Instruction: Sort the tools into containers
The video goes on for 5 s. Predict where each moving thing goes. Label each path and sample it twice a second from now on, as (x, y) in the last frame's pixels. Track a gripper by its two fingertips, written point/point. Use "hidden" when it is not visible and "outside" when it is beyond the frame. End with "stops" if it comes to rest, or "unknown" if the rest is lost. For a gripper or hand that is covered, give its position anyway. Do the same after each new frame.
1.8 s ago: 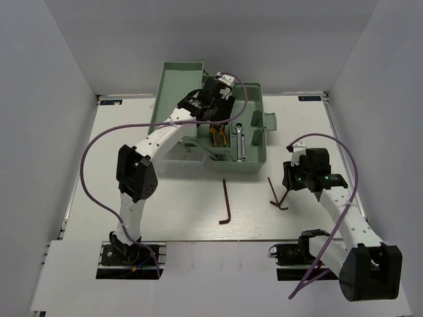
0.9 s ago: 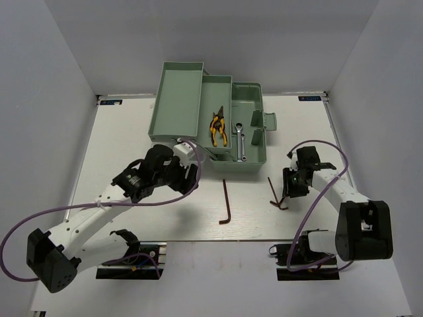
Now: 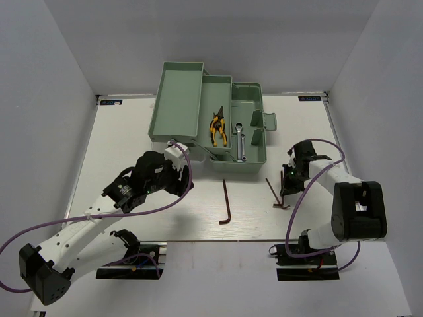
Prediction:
medium brown hex key: (281, 192) (278, 177) (247, 123) (194, 105) (178, 112) stops
large brown hex key: (227, 203) (227, 203) (227, 203) (227, 203) (227, 203) (227, 203) (227, 203) (227, 203) (226, 201) (219, 174) hidden
robot's left gripper: (180, 176)/(193, 184) (180, 176)/(193, 184) (180, 174)/(192, 182) (176, 171)/(188, 179) (177, 172)/(191, 181) (209, 182)/(219, 190) (218, 198)/(231, 203) (221, 198)/(234, 201) (228, 199)/(230, 200) (238, 204)/(240, 206) (201, 110)/(204, 110)
robot's right gripper: (282, 194)/(282, 194) (278, 181)/(278, 181) (255, 126)/(255, 126) (190, 106)/(190, 106) (179, 113)/(185, 108) (255, 95)/(255, 95) (282, 179)/(285, 178) (281, 177)/(285, 176) (283, 174)/(287, 173) (279, 176)/(291, 171) (282, 179)/(282, 179)

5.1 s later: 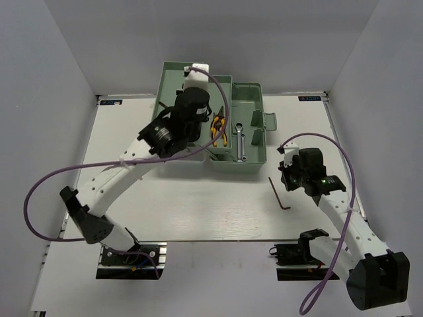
thin brown hex key: (278, 195) (278, 195) (278, 195) (278, 195) (278, 193) (275, 182) (248, 120) (189, 96) (182, 99) (190, 98) (190, 98)
robot's left gripper: (194, 99)/(197, 100) (177, 92)/(183, 92) (170, 103)/(192, 106) (164, 148)/(184, 157) (150, 142)/(173, 150) (150, 144)/(173, 151) (146, 144)/(169, 150) (134, 144)/(159, 147) (130, 144)/(155, 145) (142, 152)/(147, 151) (123, 151)/(147, 146)
robot's right gripper: (282, 180)/(282, 180) (280, 184)/(282, 183) (277, 200)/(282, 196) (275, 197)/(279, 194) (278, 194)/(278, 194) (278, 189)/(278, 189) (248, 116)/(248, 116) (189, 97)/(189, 97) (175, 106)/(184, 101) (240, 94)/(240, 94) (240, 179)/(241, 167)

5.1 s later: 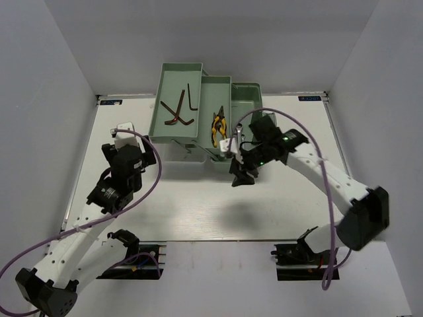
medium brown hex key: (176, 114) (176, 114) (176, 114) (177, 114) (178, 113) (181, 111) (185, 108) (188, 108) (195, 110) (202, 111) (205, 107)
large brown hex key: (178, 109) (178, 109) (178, 109) (179, 109) (180, 108) (182, 106) (187, 104) (188, 103) (196, 104) (203, 104) (207, 101)
thin brown hex key: (190, 98) (190, 98) (190, 98) (191, 98) (192, 97) (194, 96) (197, 93) (199, 93) (206, 94) (214, 94) (218, 91)
yellow-handled pliers: (219, 127) (219, 127) (219, 127) (220, 127) (221, 126) (224, 124) (228, 121) (229, 121) (233, 122) (237, 122) (240, 121)
green toolbox with clear lid: (209, 119) (209, 119) (209, 119) (209, 119) (210, 118) (213, 117) (215, 116) (216, 116) (218, 116) (220, 116) (222, 114)
robot's left gripper: (121, 152)/(145, 147) (118, 152)/(142, 147) (84, 166)/(104, 150) (92, 161)/(110, 150) (105, 158)/(105, 158) (147, 186)/(150, 183) (163, 189)/(164, 187) (169, 181)/(170, 179) (172, 166)/(173, 162) (173, 163)/(174, 159) (175, 152)/(176, 148)
robot's right gripper: (231, 185)/(229, 173) (200, 178)/(196, 167) (172, 174)/(169, 163) (172, 166)/(170, 159) (174, 166)/(174, 166) (179, 163)/(179, 163) (180, 159)/(180, 159) (180, 158)/(180, 158) (182, 159)/(182, 159) (180, 159)/(182, 146) (190, 132)/(193, 124)

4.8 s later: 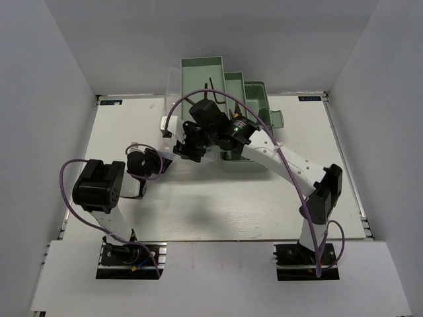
medium brown hex key: (202, 108) (209, 105) (216, 103) (225, 104) (237, 108) (240, 113) (241, 115) stops
large brown hex key: (205, 102) (210, 99) (218, 97) (227, 98) (237, 102) (242, 106) (245, 108) stops
thin brown hex key: (215, 92) (222, 89) (229, 87) (238, 88) (249, 93) (254, 99) stops
yellow-handled pliers: (238, 122) (243, 120) (248, 119) (252, 119) hidden hidden hidden hidden hidden hidden hidden
green toolbox with clear lid: (221, 115) (223, 114) (225, 111) (229, 110) (236, 108) (241, 112) (243, 114) stops
robot's left gripper: (173, 158)/(174, 153) (178, 149)/(179, 145) (181, 141)/(182, 138) (184, 128)/(185, 125) (199, 112)/(200, 110) (214, 121)/(214, 119) (197, 119)/(200, 117) (213, 140)/(216, 139) (218, 142)/(221, 142) (217, 153)/(223, 152) (206, 139)/(214, 138)
robot's right gripper: (181, 157)/(183, 144) (224, 99)/(229, 93) (294, 110)/(295, 109) (279, 142)/(279, 142) (270, 142)/(270, 142) (266, 140)/(266, 140) (282, 129)/(282, 129) (271, 113)/(274, 113) (272, 109)/(277, 107) (273, 109)/(279, 107) (272, 128)/(277, 127)

